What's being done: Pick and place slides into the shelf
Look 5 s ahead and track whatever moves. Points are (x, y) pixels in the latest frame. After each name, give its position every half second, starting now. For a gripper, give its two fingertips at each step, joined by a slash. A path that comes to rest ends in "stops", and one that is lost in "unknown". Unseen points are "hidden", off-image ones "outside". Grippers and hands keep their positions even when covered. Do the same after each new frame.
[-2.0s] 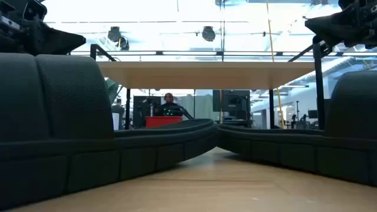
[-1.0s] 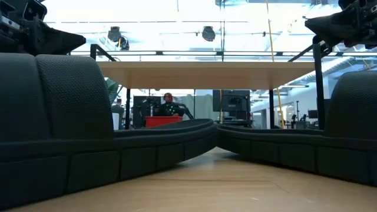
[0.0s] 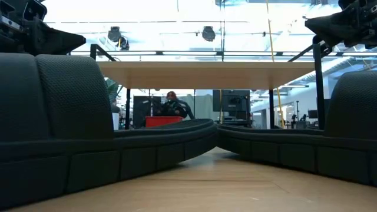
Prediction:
robot's right gripper: (307, 25)/(307, 25) (307, 25)/(307, 25) (307, 24)/(307, 24) (307, 19)/(307, 19) (304, 22)/(303, 25) (327, 54)/(327, 57) (350, 63)/(339, 70) (365, 71)/(349, 81) outside/(376, 112) outside outside

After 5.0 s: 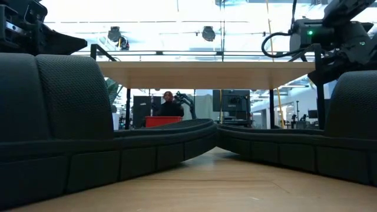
black slide sandal: hidden hidden hidden hidden (351, 62) (345, 23) (330, 15) (296, 14) (268, 36) (264, 47) (262, 49)
robot's right gripper: outside outside outside outside (371, 54)/(371, 55) (360, 7)/(359, 7) outside outside (264, 25)/(264, 26) (260, 41)/(260, 41) (259, 43)/(259, 43)

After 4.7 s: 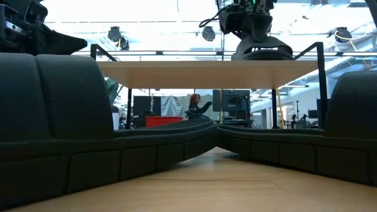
robot's right gripper: (259, 43)/(259, 43) (259, 40)/(259, 40) (257, 32)/(257, 33) (260, 29)/(260, 29) (257, 42)/(257, 43) (256, 49)/(255, 55) (257, 50)/(254, 59) (259, 21)/(255, 30) (270, 3)/(269, 4) (290, 6)/(290, 6) (317, 14)/(317, 14)

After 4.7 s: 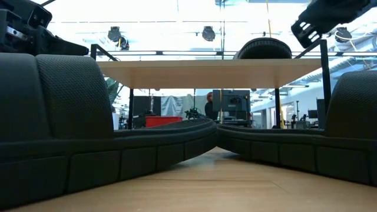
robot's left gripper: (88, 50)/(87, 49) (88, 50)/(87, 49) (88, 49)/(87, 49) (88, 49)/(87, 49) (88, 49)/(87, 49) (88, 45)/(87, 45) (86, 22)/(84, 22) stops
robot's right gripper: (302, 18)/(302, 18) (321, 27)/(321, 27) (323, 45)/(323, 45) (320, 53)/(320, 53) (315, 59)/(315, 59) (314, 29)/(314, 29) outside (321, 10)/(321, 10) (340, 12)/(340, 12) (331, 40)/(331, 40) (318, 46)/(318, 46)

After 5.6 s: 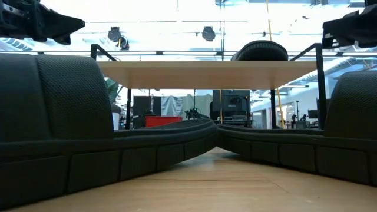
robot's left gripper: (84, 23)/(82, 23) (85, 23)/(84, 23) (82, 28)/(81, 28) (42, 61)/(32, 55) (16, 81)/outside (29, 82)/outside (21, 58)/outside (20, 57)/outside outside outside outside
robot's right gripper: (324, 28)/(324, 28) (323, 6)/(323, 6) (323, 6)/(323, 6) (323, 11)/(321, 11) (325, 10)/(319, 12) (325, 10)/(319, 12) (325, 12)/(319, 14) (325, 12)/(319, 14) (325, 13)/(319, 15) (324, 17)/(318, 19) (322, 21)/(316, 23)

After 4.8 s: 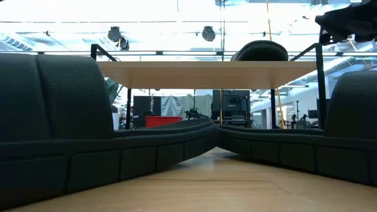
black slide sandal: hidden hidden hidden hidden hidden hidden (77, 105) (80, 104) (37, 72) (23, 38) (62, 18)
robot's left gripper: outside outside (4, 110)/outside outside outside (10, 92)/(10, 92) (43, 85)/(43, 85) (53, 78)/(53, 78) outside outside outside

